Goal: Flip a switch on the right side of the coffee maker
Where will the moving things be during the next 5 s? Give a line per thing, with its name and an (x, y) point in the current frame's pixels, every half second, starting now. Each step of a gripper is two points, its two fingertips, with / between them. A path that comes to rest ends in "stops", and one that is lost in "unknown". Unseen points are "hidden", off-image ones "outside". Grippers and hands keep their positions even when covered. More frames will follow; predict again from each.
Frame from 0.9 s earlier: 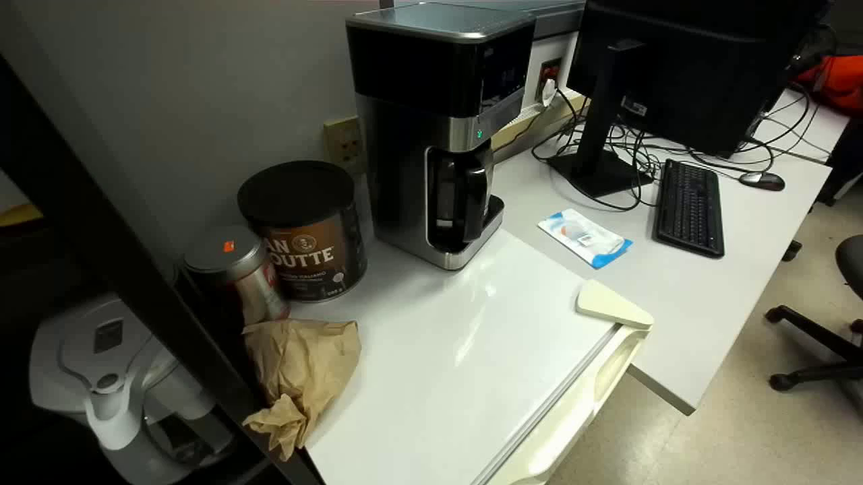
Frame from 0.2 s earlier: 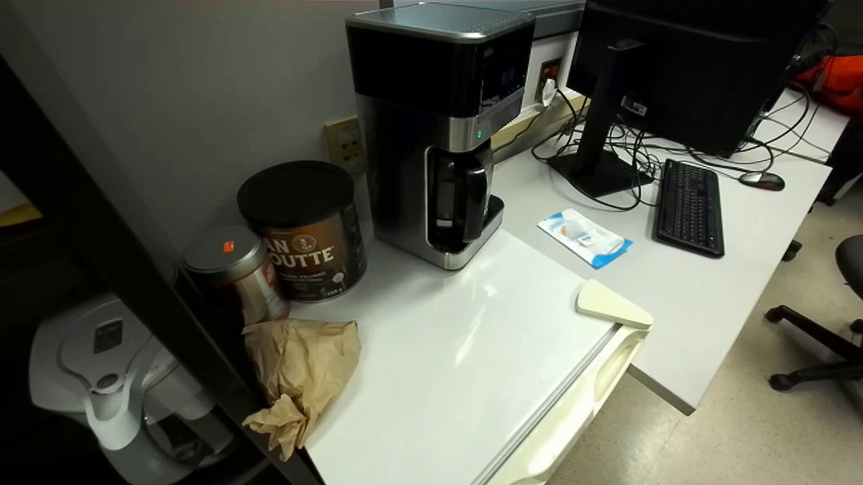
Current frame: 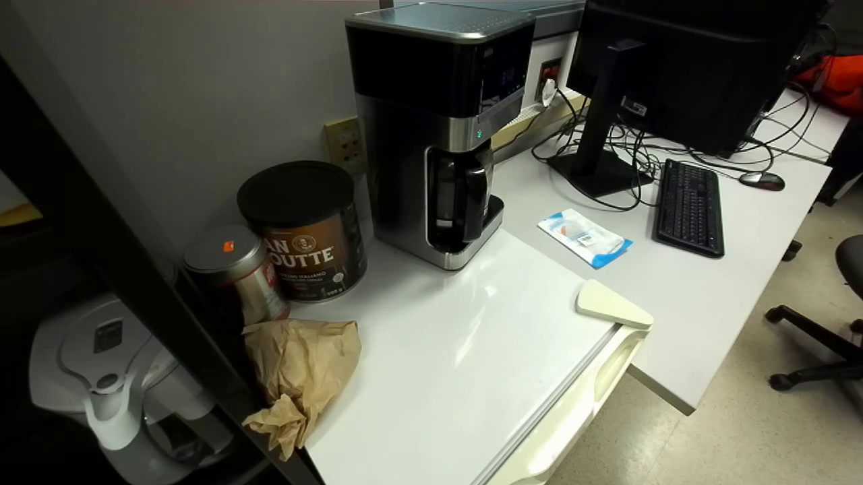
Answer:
gripper: outside outside (845, 58)/(859, 92) (728, 77)/(730, 91) (639, 91)/(639, 92) (577, 97)/(577, 98) (543, 102)/(543, 102) (522, 102)/(522, 103) (520, 104)/(520, 104) (521, 106)/(521, 107) (552, 116)/(552, 117)

